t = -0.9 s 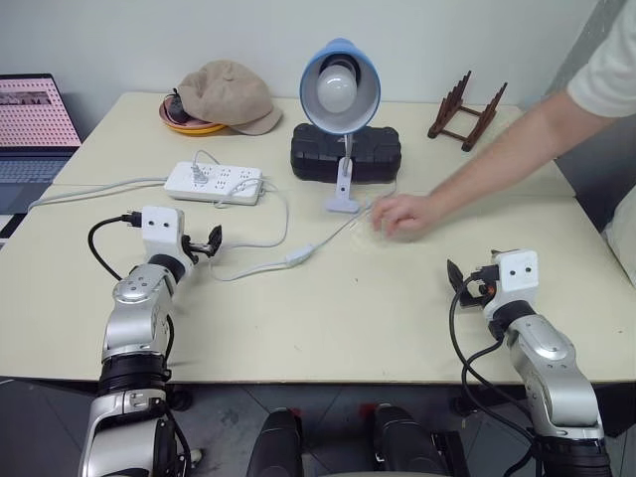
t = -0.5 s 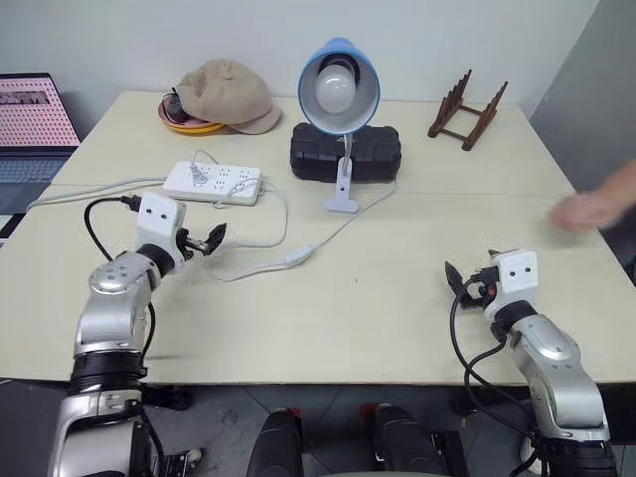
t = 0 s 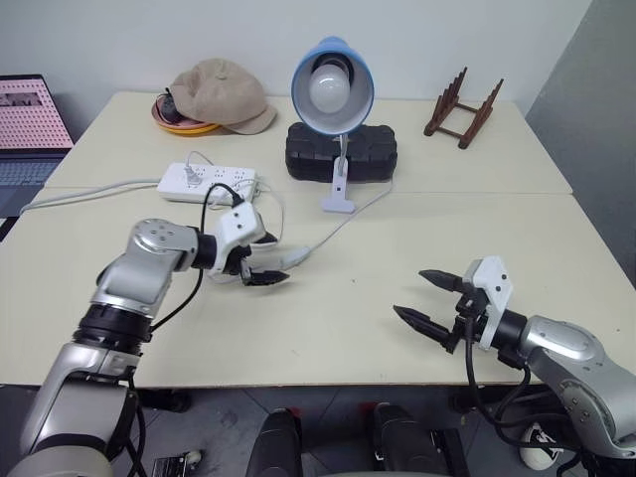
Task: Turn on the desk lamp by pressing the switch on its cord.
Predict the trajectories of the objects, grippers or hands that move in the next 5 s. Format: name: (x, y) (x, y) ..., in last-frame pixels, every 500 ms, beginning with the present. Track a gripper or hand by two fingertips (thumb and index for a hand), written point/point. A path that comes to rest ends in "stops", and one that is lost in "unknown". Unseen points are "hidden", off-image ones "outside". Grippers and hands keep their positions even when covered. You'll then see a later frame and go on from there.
white inline cord switch: (295, 257) (308, 250) (320, 243) (343, 227) (373, 233) (379, 239) (381, 240) (378, 244) (377, 249) (365, 246) (351, 253)
left gripper: (290, 275)/(278, 241) (304, 267)/(295, 243) (319, 260)/(312, 245) (343, 244)/(339, 238) (373, 253)/(369, 247) (379, 261)/(374, 254) (381, 262)/(376, 255) (379, 267)/(374, 260) (378, 273)/(373, 266) (367, 267)/(362, 261) (349, 269)/(346, 256)
right gripper: (393, 306)/(418, 272) (388, 300)/(413, 272) (384, 295)/(407, 272) (377, 284)/(394, 271) (367, 247)/(372, 242) (367, 237)/(370, 233) (367, 241)/(370, 236) (364, 245)/(368, 242) (363, 252)/(367, 249) (384, 282)/(394, 274) (393, 295)/(415, 273)
human hand: outside outside outside (608, 235)/(599, 233) (618, 243)/(611, 241) outside outside outside outside outside outside

